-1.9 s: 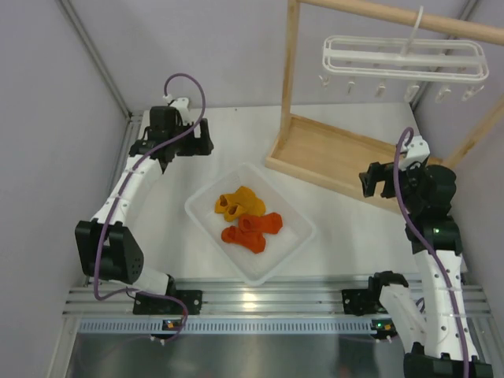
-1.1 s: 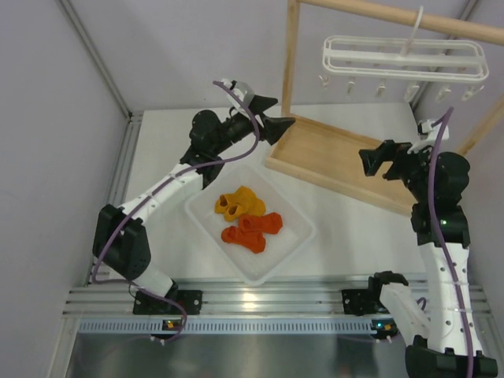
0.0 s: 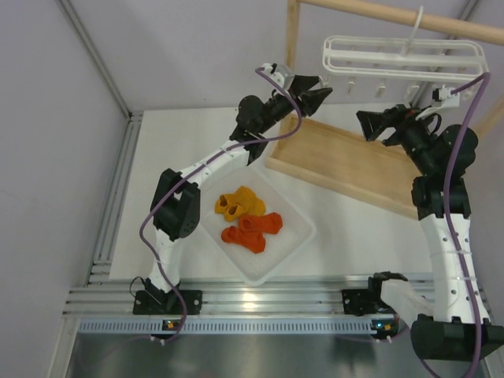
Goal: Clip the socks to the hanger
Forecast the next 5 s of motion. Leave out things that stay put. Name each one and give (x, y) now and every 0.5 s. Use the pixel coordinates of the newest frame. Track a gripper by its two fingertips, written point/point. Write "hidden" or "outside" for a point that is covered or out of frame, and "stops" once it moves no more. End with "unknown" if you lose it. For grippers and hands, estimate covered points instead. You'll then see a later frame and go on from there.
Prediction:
robot's left gripper: (321, 78)/(331, 88) (328, 84)/(330, 87) (331, 87)/(334, 90) (332, 94)/(334, 98) (333, 97)/(335, 101) (334, 100)/(336, 104) (313, 96)/(324, 114) (257, 153)/(265, 167) (237, 199)/(243, 206) (223, 224)/(227, 231) (221, 231)/(224, 240)
robot's right gripper: (360, 111)/(385, 110) (347, 100)/(371, 98) (333, 89)/(351, 88) (325, 85)/(345, 82) (326, 88)/(343, 86) (327, 88)/(333, 87) (331, 85)/(333, 85) stops

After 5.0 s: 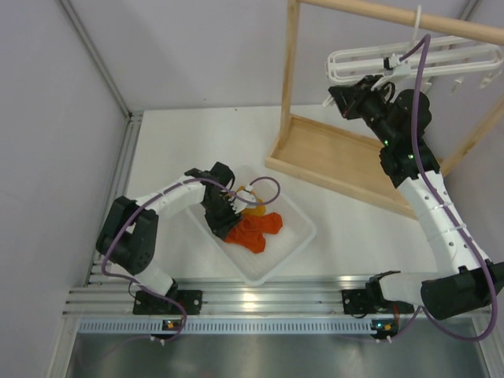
orange sock: (244, 239) (247, 240) (250, 212) (286, 169) (310, 145) (322, 137) (330, 132) (329, 129) (329, 124) (320, 118) (342, 131)
white clip hanger: (414, 61) (415, 61) (415, 62) (411, 62) (407, 62) (400, 61) (394, 59) (390, 55) (383, 54) (375, 51) (376, 54)
robot's left gripper: (221, 231)/(224, 239) (228, 234)/(228, 234) (238, 209)/(238, 209) (271, 156)/(271, 156) (295, 137)/(295, 137) (310, 125)/(310, 125) (313, 126)/(313, 126) (313, 123)/(313, 123) (314, 123)/(314, 123) (307, 125)/(309, 132) (286, 111)/(296, 124)
robot's right gripper: (334, 87)/(335, 87) (335, 87)/(336, 87) (335, 91)/(336, 91) (331, 90)/(333, 90) (329, 92)/(330, 91) (323, 93)/(324, 93) (323, 94)/(324, 94) (322, 96)/(323, 96) (319, 101)/(325, 96) (327, 102)/(342, 94) (354, 100)/(373, 93)

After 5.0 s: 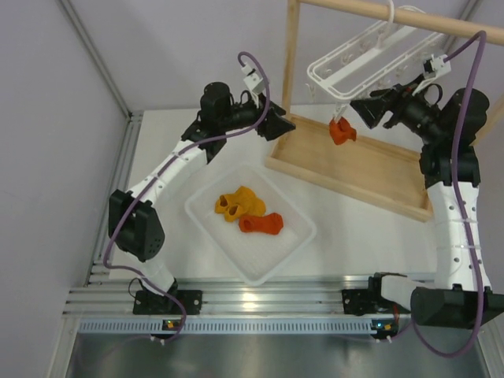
orange sock: (342, 131) (339, 131) (328, 128) (329, 128) (346, 131) (358, 135) hidden hidden (378, 136) stops
white clip hanger: (376, 54) (376, 53) (375, 52) (376, 51) (376, 49) (373, 48) (366, 48) (358, 47) (360, 47) stops
robot's left gripper: (286, 113)/(295, 126) (296, 90)/(307, 106) (306, 80)/(313, 94) (312, 87)/(316, 94) (316, 103)/(317, 107) (329, 112)/(330, 117) (342, 116)/(343, 122) (344, 118)/(345, 123) (340, 118)/(343, 130) (283, 127)/(290, 141) (240, 206)/(244, 218)
robot's right gripper: (353, 100)/(372, 93) (357, 102)/(376, 96) (354, 105)/(374, 96) (348, 106)/(365, 95) (350, 101)/(361, 95) (335, 110)/(344, 104) (335, 117)/(348, 114) (334, 111)/(344, 111) (340, 110)/(341, 110) stops

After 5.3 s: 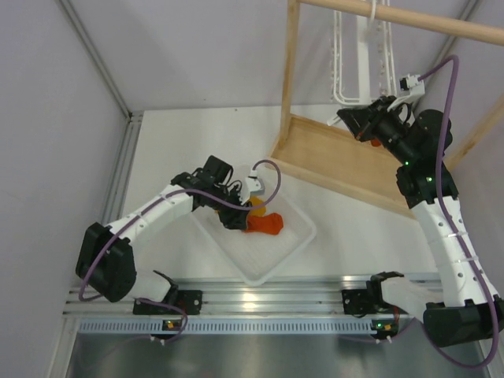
orange sock: (379, 135) (377, 135) (376, 135) (376, 135) (370, 134) (365, 133) (364, 131) (363, 130) (363, 129) (361, 128) (358, 126)
orange sock: (261, 224) (262, 224) (263, 224) (268, 207) (284, 170) (300, 144) (307, 136) (313, 127) (314, 124) stops
white clip hanger: (363, 47) (363, 47) (363, 47) (361, 47) (354, 46) (348, 44) (345, 44) (343, 43) stops
robot's left gripper: (244, 221)/(246, 229) (241, 225)/(245, 227) (239, 224)/(245, 225) (256, 212)/(256, 212) (282, 165)/(282, 165) (298, 134)/(298, 134) (308, 119)/(308, 119) (309, 117)/(309, 117) (311, 117)/(311, 117) stops
robot's right gripper: (342, 110)/(342, 110) (342, 110)/(343, 110) (342, 111)/(343, 110) (340, 110)/(341, 110) (332, 108)/(333, 108) (328, 106)/(329, 106) (327, 106)/(327, 106) (325, 105)/(326, 105) stops

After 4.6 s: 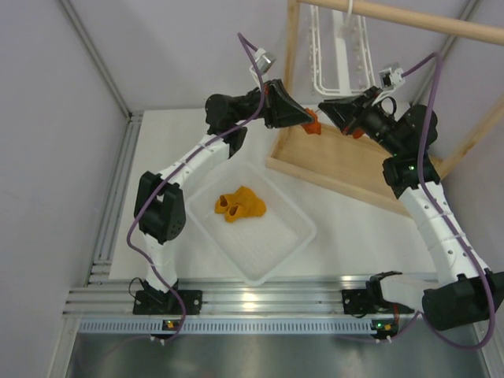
orange sock: (360, 128) (357, 125) hidden (363, 124) (380, 116) (387, 108) (374, 114) (363, 122) (364, 115) hidden (368, 124)
orange sock: (311, 123) (312, 123) (315, 124) (321, 122) (323, 126) (329, 126) (328, 126) (330, 125) (331, 124) (326, 125) (326, 126)
robot's left gripper: (313, 118)/(313, 118) (314, 119)/(314, 119) (314, 119)/(314, 119) (315, 114)/(312, 119) (293, 109)/(295, 119) (294, 95)/(302, 112) (305, 62)/(316, 78) (320, 73)/(330, 89) (320, 73)/(330, 89) stops
robot's right gripper: (321, 102)/(322, 102) (324, 102)/(325, 102) (321, 105)/(332, 98) (324, 108)/(340, 100) (354, 102)/(373, 98) (377, 85)/(397, 85) (384, 89)/(407, 85) (378, 67)/(399, 59) (340, 42)/(353, 37) (331, 22)/(344, 19) (340, 14)/(342, 13)

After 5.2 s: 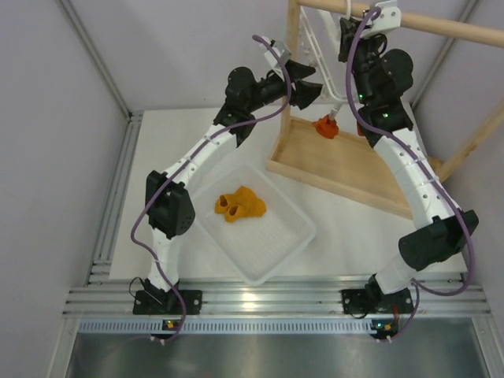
orange sock: (368, 124) hidden (412, 157) (409, 149) (408, 149) (405, 149) (399, 144) (395, 146) hidden (423, 128) hidden
orange sock: (326, 127) (341, 134) (372, 147) (371, 146) (369, 144) (368, 142) (362, 140) (358, 141) (382, 142) (408, 141) (421, 140)
white clip hanger: (338, 49) (355, 51) (397, 62) (403, 67) (397, 65) (393, 62) (395, 60) (397, 60) (405, 57) stops
robot's left gripper: (315, 70)/(327, 86) (311, 63)/(326, 76) (305, 59)/(322, 70) (326, 88)/(330, 104) (348, 94)/(350, 114) (365, 101)/(369, 119) (364, 98)/(370, 116) (361, 102)/(367, 121) (360, 98)/(367, 117) stops
robot's right gripper: (345, 17)/(346, 17) (364, 24)/(366, 24) (412, 33)/(413, 33) (418, 36)/(420, 36) (408, 31)/(409, 30) (395, 42)/(409, 39) (413, 46)/(423, 43) (364, 67)/(365, 67) (376, 88)/(377, 87) (414, 91)/(415, 91) (415, 94)/(428, 90)

